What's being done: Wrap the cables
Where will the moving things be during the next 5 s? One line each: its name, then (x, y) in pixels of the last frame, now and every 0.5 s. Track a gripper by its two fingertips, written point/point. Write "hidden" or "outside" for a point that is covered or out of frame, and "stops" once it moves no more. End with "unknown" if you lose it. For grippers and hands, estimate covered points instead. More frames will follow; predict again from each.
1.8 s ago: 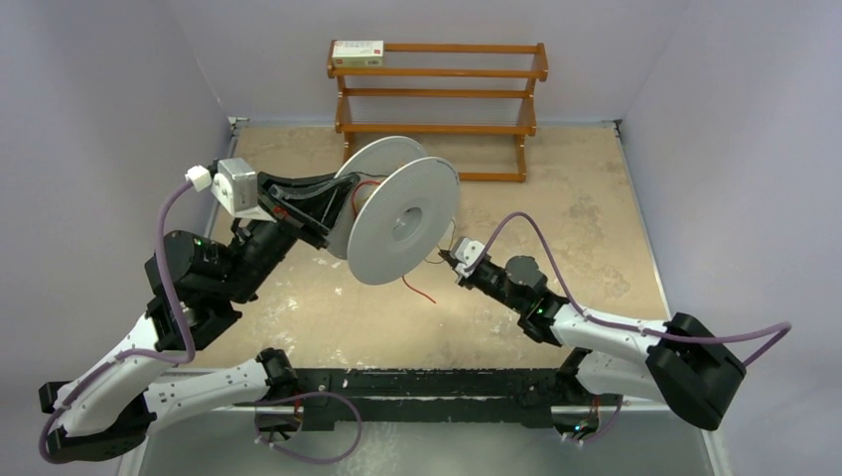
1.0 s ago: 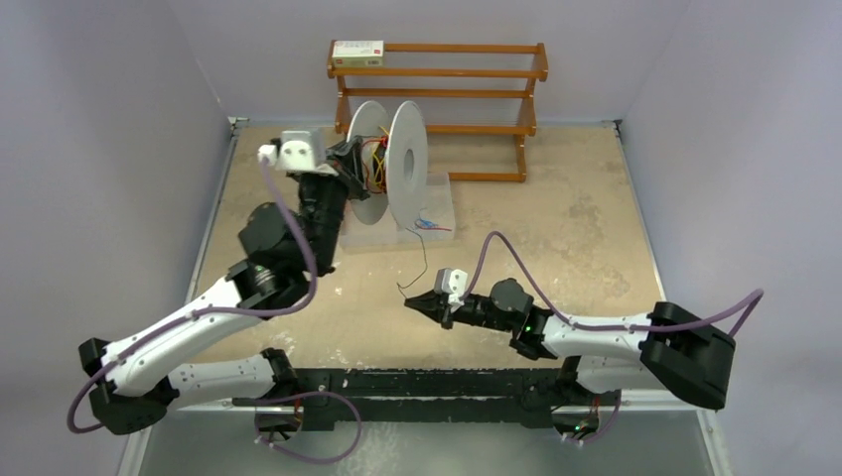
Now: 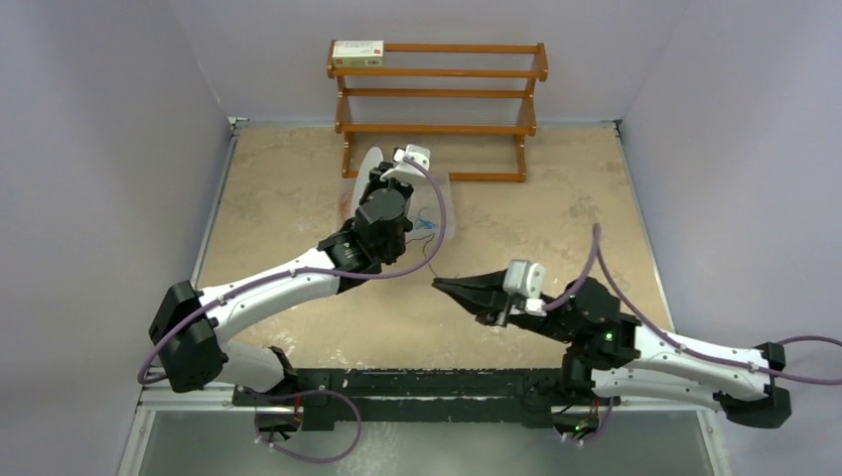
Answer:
white cable spool: (383, 204) (377, 231) (379, 257) (378, 276) (361, 286) (354, 266) (371, 223) (391, 196) (386, 194) (392, 226) (400, 255)
thin black cable: (426, 242) (436, 225) (445, 221) (456, 227) (449, 242) (426, 244) (420, 226) (401, 238) (389, 236) (395, 240) (409, 255)
robot's left gripper: (378, 167)/(380, 167) (374, 187)/(376, 188) (381, 221)/(383, 223) (386, 249)/(387, 250) (352, 262)/(353, 264) (322, 237)/(324, 239) (333, 193)/(335, 195) (364, 164)/(366, 165) (367, 165)/(369, 165) (378, 187)/(380, 188) (404, 221)/(406, 223)
robot's right gripper: (432, 281)/(432, 281) (479, 221)/(479, 221) (508, 176)/(508, 176) (521, 158)/(521, 158) (518, 188)/(518, 188) (493, 233)/(493, 233) (464, 260)/(464, 260) (426, 277)/(426, 277) (399, 280)/(399, 280) (407, 252)/(407, 252) (423, 237)/(423, 237)

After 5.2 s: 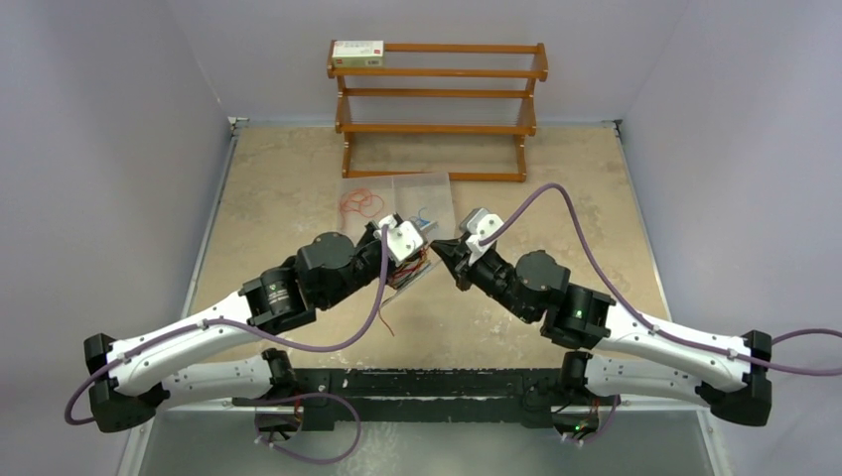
white cable spool: (403, 264) (409, 279) (419, 290) (427, 283) (434, 276) (435, 278) (435, 278) (434, 277) (427, 282) (418, 287) (418, 287)
thin black cable: (414, 260) (424, 273) (427, 285) (429, 285) hidden hidden hidden hidden hidden hidden hidden
robot's left gripper: (413, 235)/(414, 236) (422, 256)/(423, 258) (439, 278)/(439, 280) (452, 274)/(452, 275) (464, 278)/(464, 280) (466, 288)/(465, 290) (466, 290)/(466, 291) (466, 291)/(467, 294) (465, 293)/(468, 302) (466, 301)/(470, 319) (472, 296)/(477, 318)
robot's right gripper: (433, 240)/(433, 240) (450, 255)/(450, 255) (454, 278)/(454, 278) (463, 273)/(463, 273) (470, 275)/(470, 275) (471, 281)/(471, 281) stops

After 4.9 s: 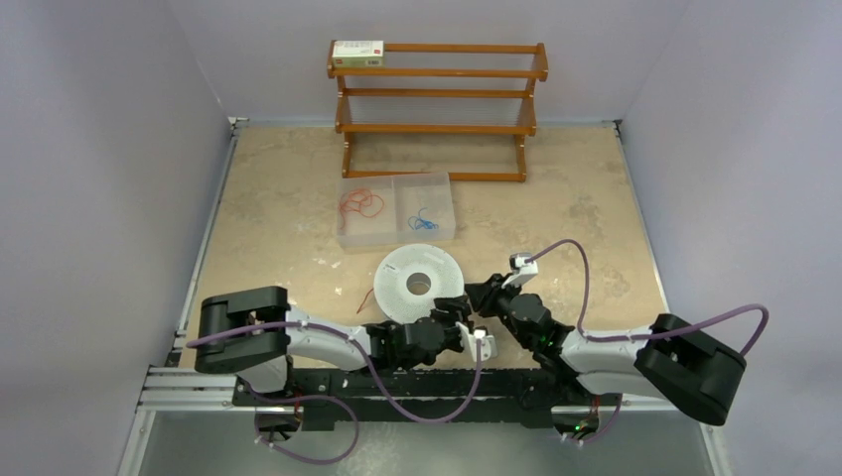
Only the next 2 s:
robot's left gripper: (469, 298)/(473, 319) (480, 272)/(487, 297) (455, 201)/(481, 230) (350, 167)/(387, 174) (277, 183)/(323, 176)
robot's right gripper: (465, 284)/(470, 283) (469, 270)/(486, 270) (474, 212)/(510, 213) (512, 167)/(548, 176) (545, 166)/(585, 178)

